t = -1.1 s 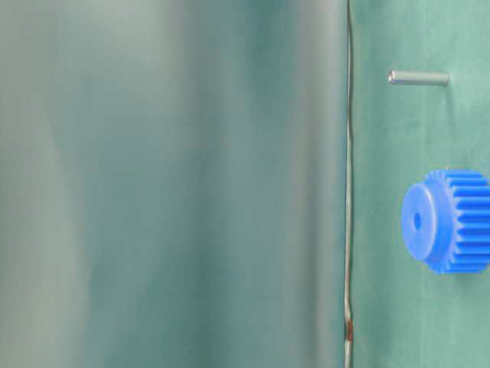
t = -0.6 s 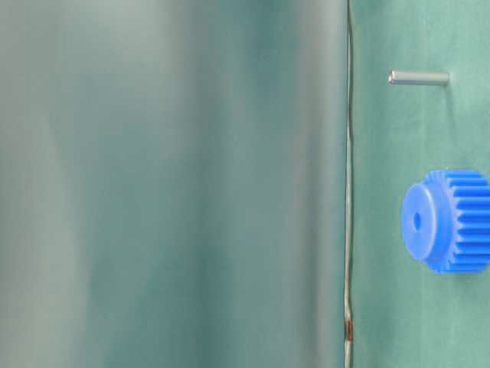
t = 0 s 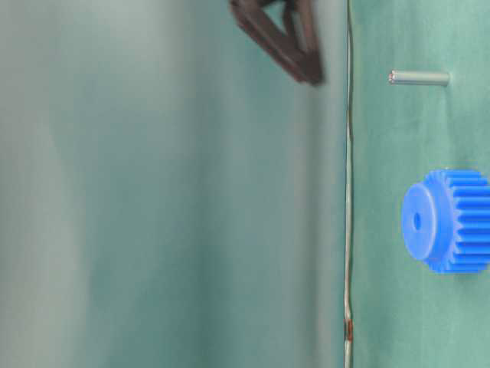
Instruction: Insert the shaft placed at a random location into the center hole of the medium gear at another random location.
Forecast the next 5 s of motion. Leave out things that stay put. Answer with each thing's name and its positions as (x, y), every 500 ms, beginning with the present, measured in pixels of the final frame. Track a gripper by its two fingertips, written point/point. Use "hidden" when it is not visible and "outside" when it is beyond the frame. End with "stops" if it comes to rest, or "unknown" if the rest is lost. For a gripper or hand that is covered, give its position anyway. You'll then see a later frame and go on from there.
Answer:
metal shaft: (419, 77) (419, 77) (417, 77) (411, 78) (386, 87) (350, 99) (342, 172) (346, 222) (386, 219) (388, 222) (386, 224)
black robot gripper: (317, 84)/(302, 81) (406, 97)/(382, 89) (402, 94)/(389, 90) (392, 93)/(387, 91) (366, 101)/(362, 99) (330, 113)/(326, 110) (319, 188)/(316, 183) (322, 237)/(319, 232) (362, 236)/(358, 231) (363, 240)/(360, 235) (361, 242)/(357, 237)

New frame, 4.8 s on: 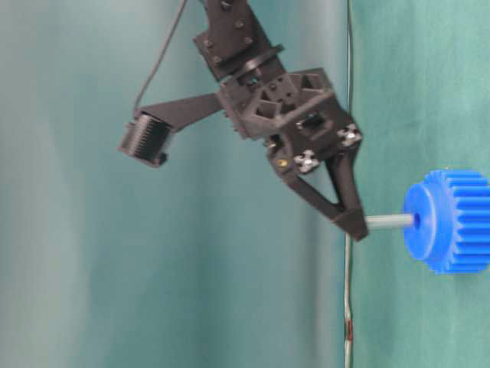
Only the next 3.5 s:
metal shaft: (384, 222) (389, 227) (383, 224) (377, 221) (380, 219) (405, 221) (425, 222) (433, 220)
black robot gripper: (359, 240)/(355, 235) (364, 245)/(360, 239) (358, 243)/(354, 237) (352, 240)/(349, 235) (355, 238)/(351, 233) (381, 241)/(376, 235) (400, 240)/(395, 235) (409, 237)/(403, 232)

